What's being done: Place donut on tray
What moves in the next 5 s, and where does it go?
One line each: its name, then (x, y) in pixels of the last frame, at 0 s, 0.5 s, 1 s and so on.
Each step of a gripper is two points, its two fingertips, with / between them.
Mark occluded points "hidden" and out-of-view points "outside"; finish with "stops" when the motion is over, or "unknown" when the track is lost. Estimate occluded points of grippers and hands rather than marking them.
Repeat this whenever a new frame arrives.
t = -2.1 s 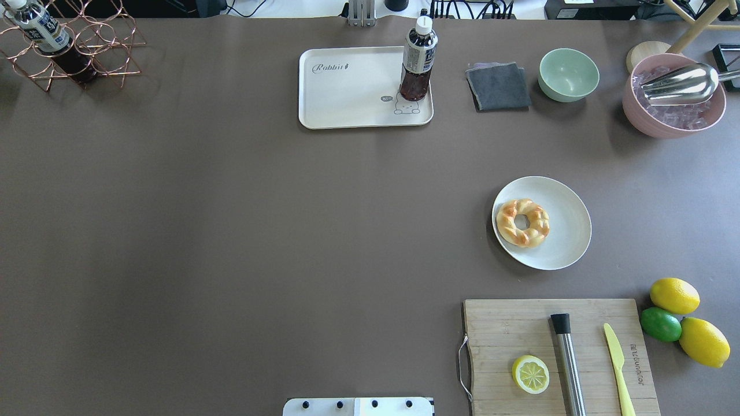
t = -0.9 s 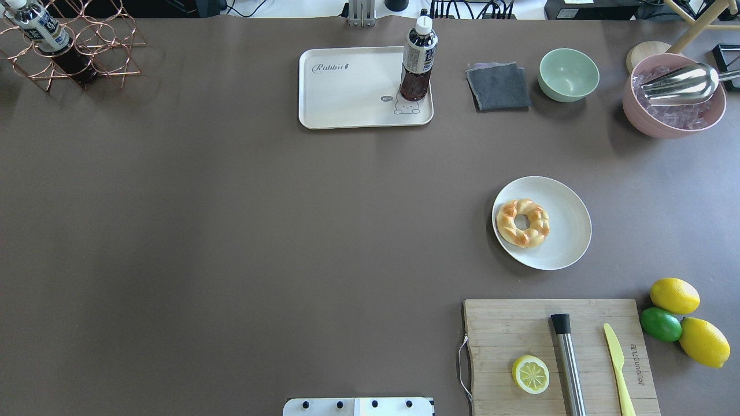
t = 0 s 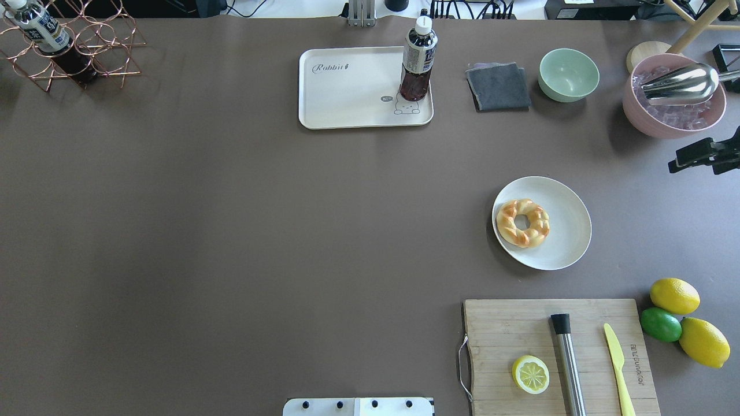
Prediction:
white round plate: (541, 223) (541, 223) (541, 223) (540, 223) (538, 223) (540, 219) (539, 205) (514, 178) (456, 164) (392, 154) (358, 167)
golden twisted donut: (523, 223) (523, 223) (523, 223) (522, 223) (520, 223) (520, 212) (518, 197) (495, 170) (440, 156) (378, 145) (345, 157)
robot's left gripper: outside outside outside outside outside outside outside outside outside outside (4, 73)/(47, 80)
robot's right gripper: (670, 169)/(711, 170) (621, 193)/(658, 191) (578, 204)/(614, 204) (567, 211)/(602, 212) (575, 214)/(584, 215) (582, 215)/(583, 215) (583, 203)/(584, 203) (562, 176)/(563, 176) (507, 147)/(508, 147) (445, 157)/(446, 157) (414, 172)/(415, 172)

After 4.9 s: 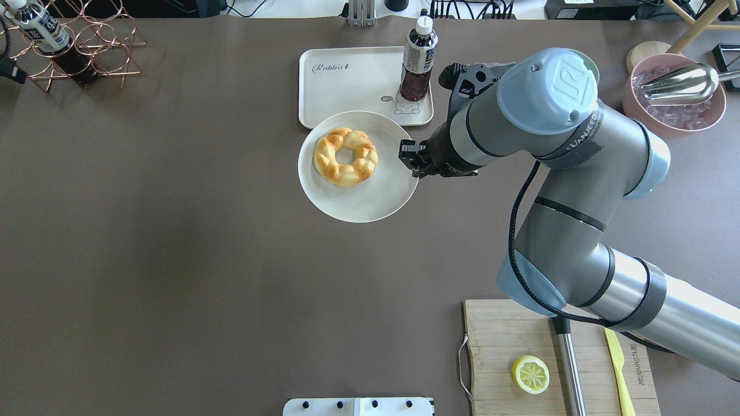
white round plate: (358, 166) (355, 169) (354, 174) (340, 179) (337, 179) (336, 177) (336, 175) (334, 173) (336, 171) (331, 171) (327, 171)
golden twisted donut: (346, 157) (342, 158) (341, 163) (327, 169) (325, 169) (324, 167) (324, 165) stops
robot's left gripper: outside/(22, 79) (118, 100)/(158, 98) (193, 128)/(234, 122) (229, 146)/(270, 139) (246, 156)/(280, 151) (266, 170)/(291, 167) (275, 172)/(289, 171) (278, 175)/(288, 174) (281, 174)/(285, 174) (279, 174)/(281, 174) (274, 176)/(276, 175)
robot's right gripper: (415, 171)/(417, 172) (411, 175)/(413, 175) (411, 180)/(413, 180) (396, 184)/(397, 185) (394, 185)/(395, 185) (393, 182)/(395, 183) (393, 181)/(395, 181) (392, 179)/(394, 179) (394, 178)/(395, 178) (394, 175)/(395, 176) (385, 165)/(401, 170)

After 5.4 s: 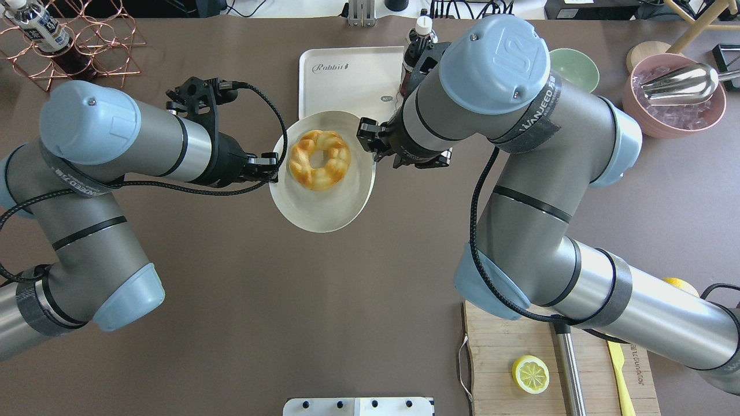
white round plate: (323, 171) (323, 171) (327, 177) (325, 179) (317, 179) (290, 172) (274, 159) (280, 139) (291, 117) (316, 89) (337, 65)
golden twisted donut: (319, 159) (318, 159) (319, 161) (331, 174) (326, 177) (300, 172) (283, 159) (289, 139) (300, 117) (323, 89) (342, 65)
robot's left gripper: (273, 177)/(275, 177) (273, 179)/(275, 178) (272, 180)/(274, 179) (270, 181)/(272, 181) (265, 183)/(267, 182) (236, 175)/(238, 175) (213, 165)/(215, 165) (219, 159)/(221, 158) (242, 118)/(244, 118) (276, 95)/(277, 94) (291, 81)/(293, 80)
robot's right gripper: (376, 156)/(394, 162) (377, 154)/(394, 160) (380, 152)/(400, 158) (377, 147)/(409, 157) (382, 143)/(425, 158) (426, 139)/(475, 155) (485, 137)/(534, 148) (563, 132)/(613, 137) (611, 128)/(661, 130) (650, 142)/(699, 142) (668, 153)/(716, 153)

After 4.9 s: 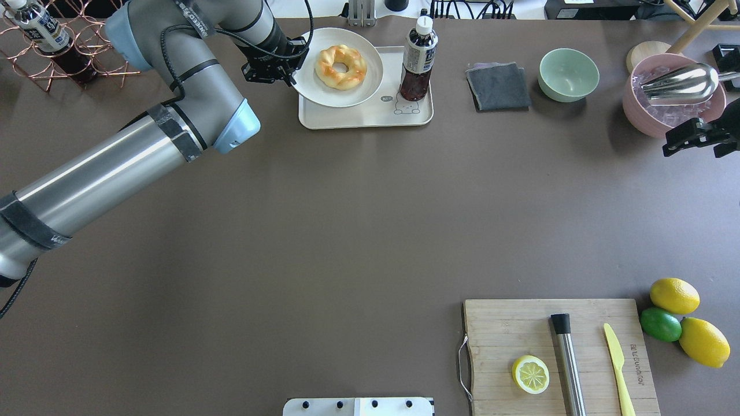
white round plate: (335, 67) (343, 63) (350, 76) (347, 82) stops
golden twisted donut: (341, 67) (346, 62) (352, 75) (350, 79) stops
robot's left gripper: (289, 84)/(291, 83) (302, 82)/(303, 81) (309, 95)/(311, 94) (305, 98)/(316, 92) (291, 99)/(325, 79) (236, 106)/(275, 90) (157, 127)/(204, 118) outside/(50, 125) outside outside outside
robot's right gripper: (666, 152)/(714, 153) (673, 151)/(720, 152) (672, 149)/(719, 150) (673, 148)/(720, 149) (676, 144)/(724, 146) (711, 139)/outside outside outside outside outside outside

